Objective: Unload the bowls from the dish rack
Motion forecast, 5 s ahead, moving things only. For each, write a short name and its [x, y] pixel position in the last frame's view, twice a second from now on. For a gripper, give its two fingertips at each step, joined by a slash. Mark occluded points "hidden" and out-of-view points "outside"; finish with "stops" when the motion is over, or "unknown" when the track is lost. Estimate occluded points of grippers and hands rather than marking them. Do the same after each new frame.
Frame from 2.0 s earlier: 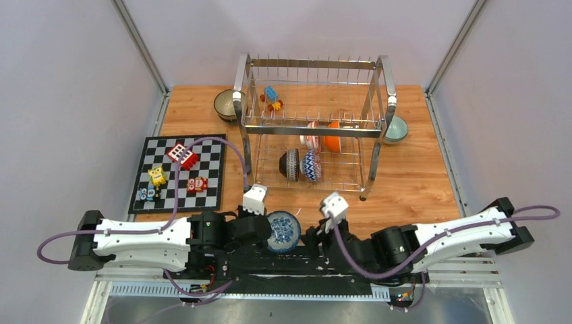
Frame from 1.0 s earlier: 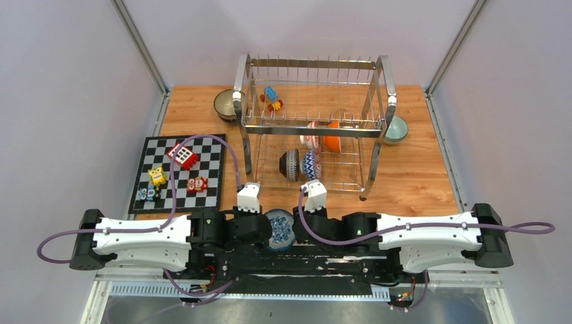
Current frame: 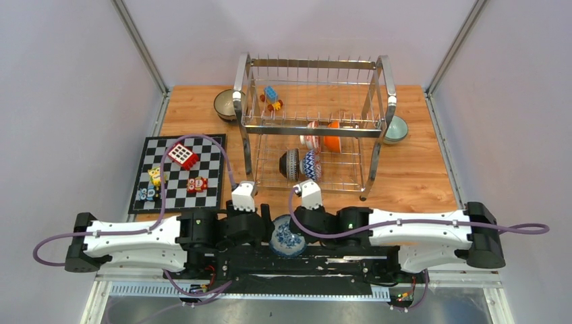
blue and white floral bowl: [289, 235] [341, 208] [378, 193] [415, 178] [412, 174] [409, 171] [407, 168] stops
robot's left gripper: [252, 223]/[274, 226] [240, 217]/[265, 219] [237, 213]/[263, 217] [238, 211]/[263, 216] [234, 216]/[258, 220] [235, 217]/[259, 220] [236, 217]/[260, 221] [235, 217]/[261, 222] [235, 217]/[260, 222] [235, 215]/[260, 219] [238, 210]/[263, 215]
robot's right gripper: [304, 227]/[304, 227] [363, 198]/[364, 198] [418, 178]/[419, 179] [432, 192]/[433, 192] [427, 191]/[428, 191] [419, 186]/[419, 186] [415, 185]/[415, 186] [413, 180]/[415, 183] [410, 175]/[420, 189] [420, 153]/[433, 170] [391, 183]/[406, 189]

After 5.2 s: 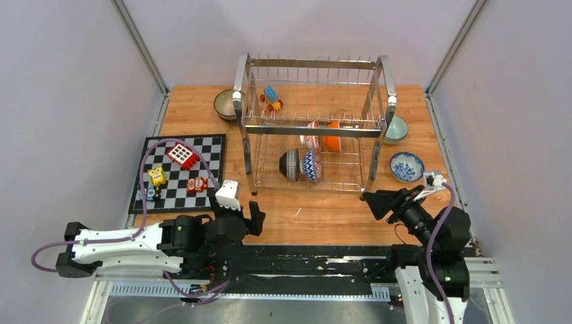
robot's right gripper: [364, 193]/[376, 190] [346, 191]/[356, 186] [313, 197]/[325, 190] [314, 181]/[326, 177] [314, 177]/[322, 174] [311, 180]/[317, 177] [310, 179]/[314, 177] [307, 174]/[308, 174] [306, 172]/[306, 172] [310, 169]/[310, 169] [311, 169]/[311, 169]

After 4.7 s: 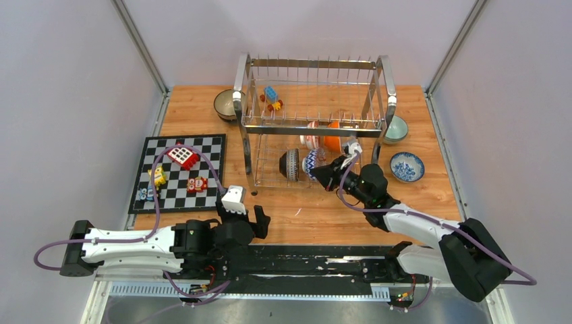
blue zigzag bowl with red interior: [313, 164] [311, 166] [313, 178] [310, 199] [308, 209] [307, 224] [304, 238] [301, 244] [303, 244] [296, 249] [284, 232]
robot's left gripper: [244, 212]/[269, 216] [244, 212]/[269, 216] [240, 208]/[265, 211] [234, 198]/[257, 201] [237, 198]/[255, 205] [264, 206]/[287, 223] [271, 211]/[291, 233] [281, 223]/[291, 236] [292, 229]/[293, 230] [288, 233]/[288, 233] [270, 225]/[270, 225]
robot's right gripper: [311, 169]/[311, 169] [310, 170]/[310, 170] [314, 179]/[314, 179] [306, 213]/[306, 213] [304, 227]/[304, 226] [308, 246]/[308, 246] [309, 261]/[309, 261] [307, 263]/[307, 263] [305, 264]/[305, 264] [308, 273]/[302, 249] [295, 243]/[316, 217]

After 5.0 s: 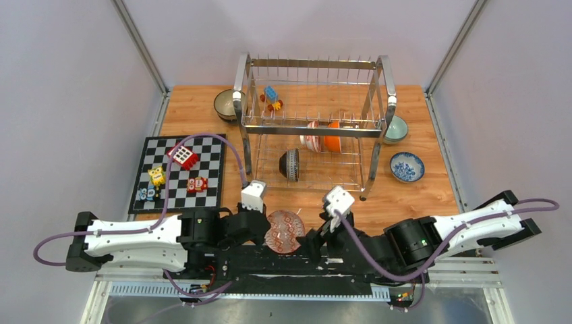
blue zigzag bowl with red interior: [283, 231] [273, 225] [271, 225] [270, 224] [269, 226] [277, 230] [314, 229] [361, 194] [404, 171] [410, 164] [410, 161]
robot's left gripper: [270, 224]/[270, 224] [257, 227]/[257, 227] [256, 227]/[256, 227] [254, 227]/[254, 227] [253, 229]/[253, 229] [246, 230]/[263, 225] [233, 224]/[257, 218] [229, 222]/[252, 216] stops
robot's right gripper: [297, 237]/[318, 215] [298, 216]/[316, 212] [285, 222]/[295, 219] [286, 222]/[290, 221] [285, 223]/[286, 223] [289, 225]/[289, 225] [328, 219]/[328, 219] [384, 188]/[384, 188] [428, 177]/[428, 177] [427, 179]/[427, 180] [420, 171]/[420, 171]

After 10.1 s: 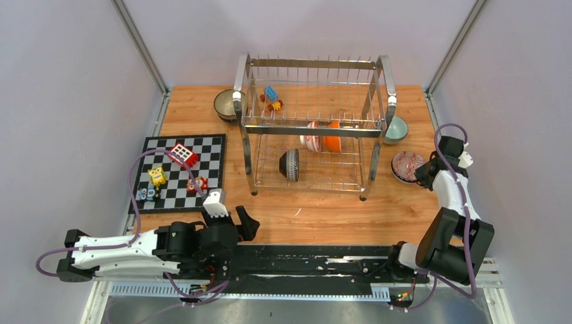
robot's left gripper: [235, 224]/[258, 222] [235, 224]/[258, 222] [228, 211]/[253, 211] [224, 207]/[249, 209] [226, 206]/[251, 208] [234, 207]/[261, 214] [238, 212]/[262, 219] stops
robot's right gripper: [419, 178]/[420, 180] [418, 165]/[423, 172] [404, 164]/[412, 169] [350, 204]/[357, 202] [327, 210]/[334, 205] [308, 188]/[323, 185] [292, 172]/[304, 171] [289, 168]/[296, 168] [284, 163]/[285, 163] [279, 163]/[279, 163] [277, 167]/[277, 167]

